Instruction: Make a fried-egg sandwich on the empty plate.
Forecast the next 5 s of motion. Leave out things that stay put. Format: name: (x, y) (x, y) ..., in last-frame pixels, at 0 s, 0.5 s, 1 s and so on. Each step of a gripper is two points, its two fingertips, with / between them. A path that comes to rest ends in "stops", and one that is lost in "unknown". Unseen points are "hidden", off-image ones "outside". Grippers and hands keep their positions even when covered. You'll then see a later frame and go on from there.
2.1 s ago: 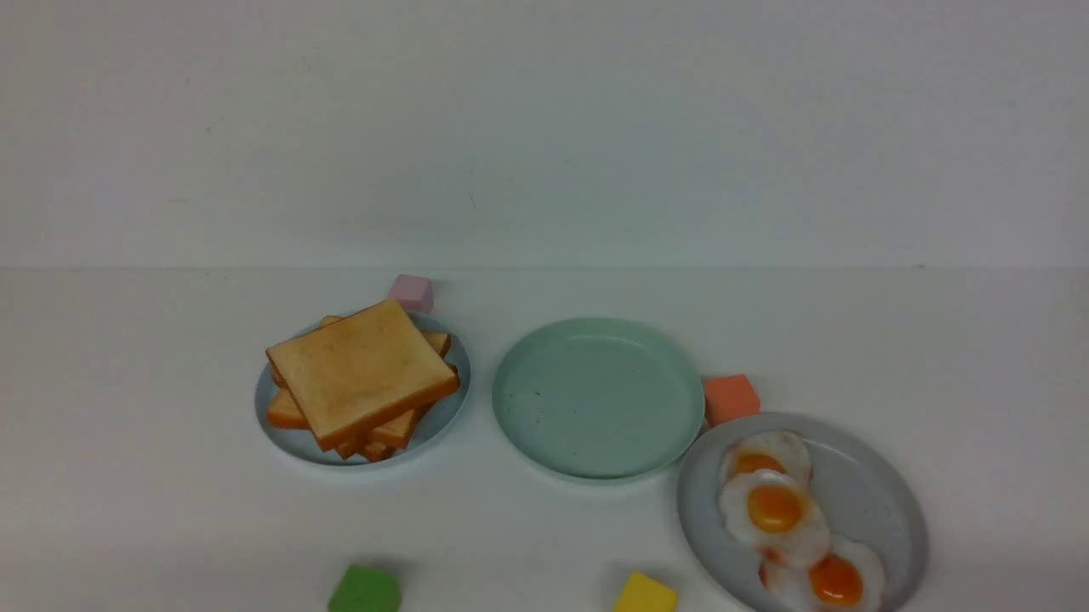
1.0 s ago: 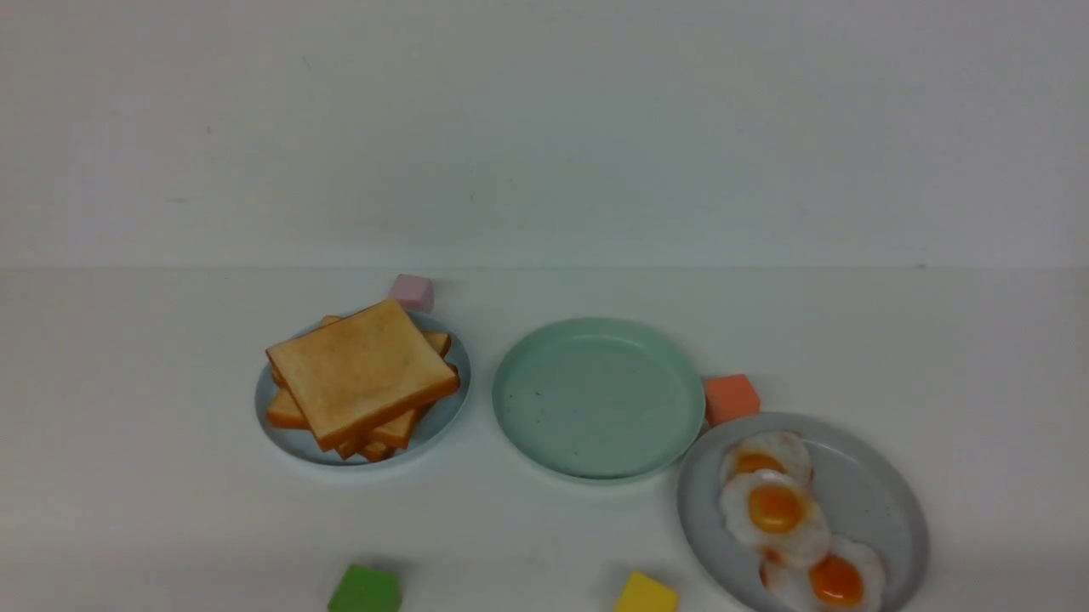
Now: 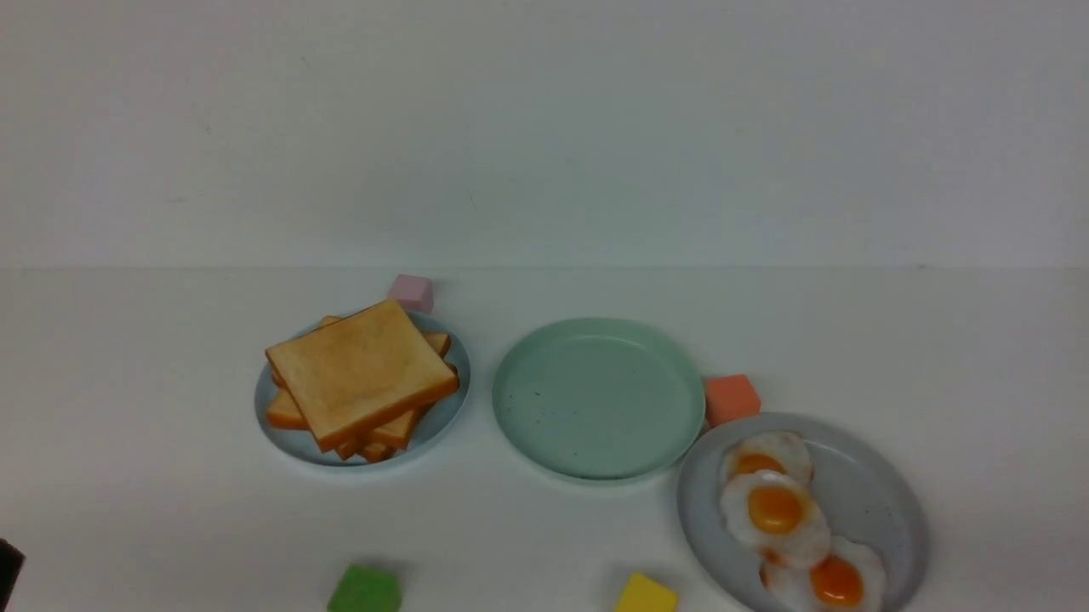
toast slice: (362, 374) (362, 374) (362, 374) (362, 374) (362, 374) (366, 367) (366, 367) (370, 367) (380, 362) (499, 339) (591, 362)
robot's left gripper: outside/(2, 556) outside (57, 292)/(100, 274) (241, 436)/(277, 408) (286, 452)/(336, 415) (300, 434)/(348, 396) (304, 421)/(349, 383) (318, 406)/(334, 392) (322, 400)/(326, 398) (406, 344)/(409, 343) (559, 366)/(563, 365)
robot's right gripper: outside outside outside (930, 471)/(966, 473) (924, 477)/(959, 480) (921, 481)/(956, 484) (920, 486)/(955, 489) (919, 487)/(953, 490) (919, 487)/(953, 490) (903, 480)/(936, 485) (907, 476)/(940, 481)

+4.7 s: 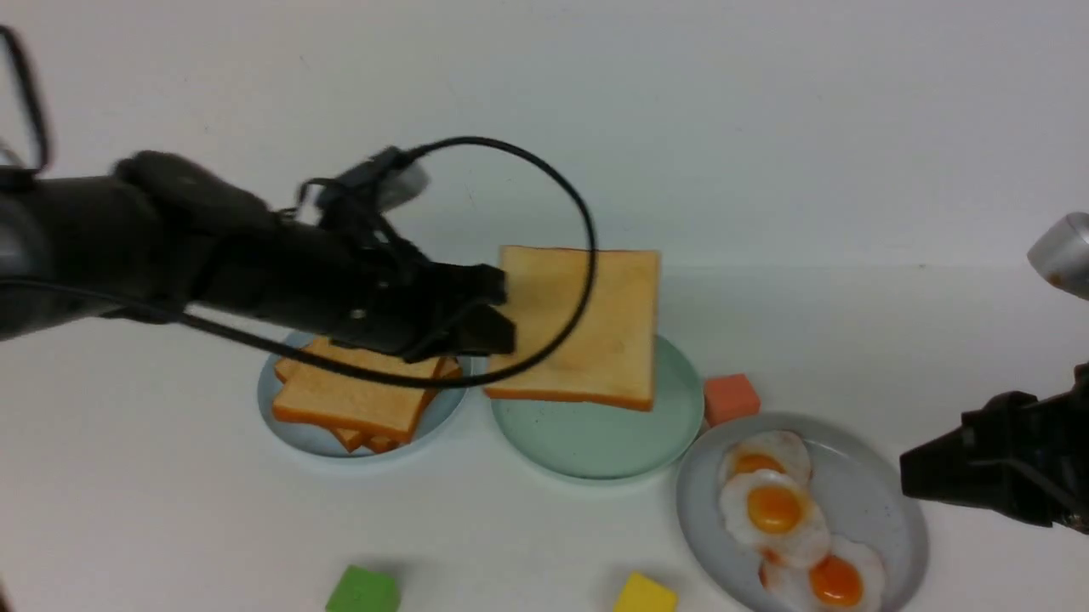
toast slice: (575, 328) (602, 385) (601, 403) (599, 405) (599, 405) (599, 405) (598, 404) (597, 404) (596, 403) (600, 401) (608, 399)
fried egg: (774, 517) (774, 517) (774, 517) (774, 517) (773, 517) (770, 517) (747, 492) (693, 432) (638, 371) (615, 354) (614, 366)
robot's left gripper: (504, 341)/(507, 340) (553, 396)/(557, 395) (496, 382)/(559, 369) (436, 300)/(480, 306) (589, 545)/(589, 545) (601, 530)/(601, 530) (594, 528)/(594, 528) (576, 522)/(576, 522) (450, 449)/(450, 449) (396, 467)/(397, 467) (400, 469)/(401, 470)
robot's right gripper: (902, 476)/(935, 482) (911, 471)/(945, 475) (904, 410)/(958, 400) (829, 446)/(887, 448) (809, 472)/(850, 470) (782, 506)/(823, 512) (787, 516)/(798, 518) (807, 497)/(814, 500) (720, 378)/(726, 381) (614, 363)/(621, 366) (611, 369)/(643, 380)

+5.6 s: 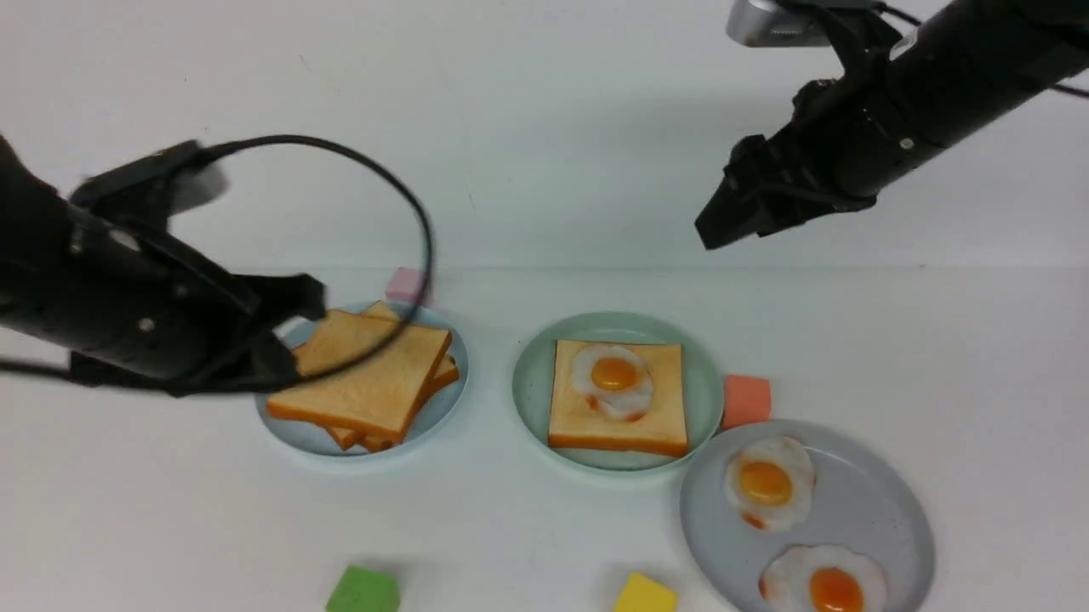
toast slice: (361, 374) (361, 374) (363, 374) (401, 372) (488, 368) (575, 364) (631, 366) (639, 375) (644, 381) stops
robot's left gripper: (285, 374)/(289, 373) (257, 382)/(307, 360) (278, 397)/(332, 384) (289, 396)/(324, 387) (360, 336)/(380, 326) (551, 378)/(570, 367) (577, 389)/(593, 376) (573, 392)/(592, 378) (572, 408)/(604, 383) (539, 364)/(575, 341) (552, 389)/(586, 367)
robot's right gripper: (703, 241)/(749, 228) (707, 480)/(714, 472) (750, 498)/(750, 498) (756, 500)/(757, 499) (864, 404)/(868, 402) (919, 354)/(929, 351) (892, 375)/(906, 371) (882, 382)/(900, 376) stops

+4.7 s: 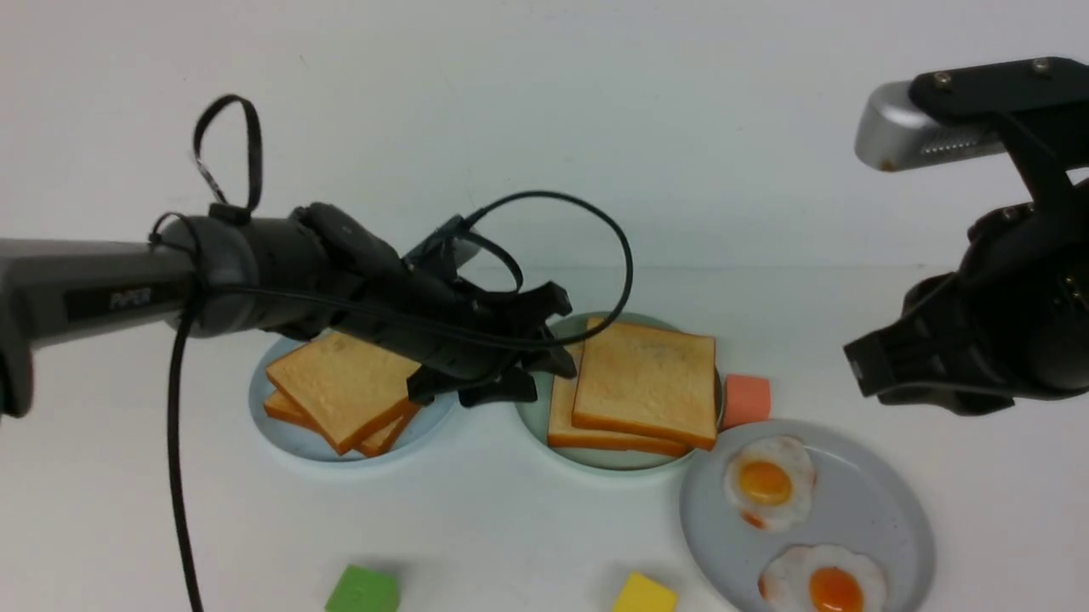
toast slice: (645, 382) (645, 382) (645, 382) (645, 376) (639, 374) (630, 375) (621, 376) stops
robot's left gripper: (539, 390)/(575, 368) (558, 383)/(592, 362) (570, 404)/(602, 383) (585, 393)/(587, 392) (575, 384)/(576, 384) (561, 388)/(562, 387) (543, 408)/(577, 394) (430, 340)/(470, 336) (352, 219)/(352, 219) (28, 563)/(28, 563) outside
robot's right gripper: (876, 381)/(900, 373) (879, 387)/(905, 378) (878, 388)/(907, 378) (877, 389)/(908, 378) (883, 392)/(916, 381) (884, 391)/(920, 378) (882, 392)/(922, 377) (870, 371)/(908, 357) (1034, 330)/(1034, 330) outside outside

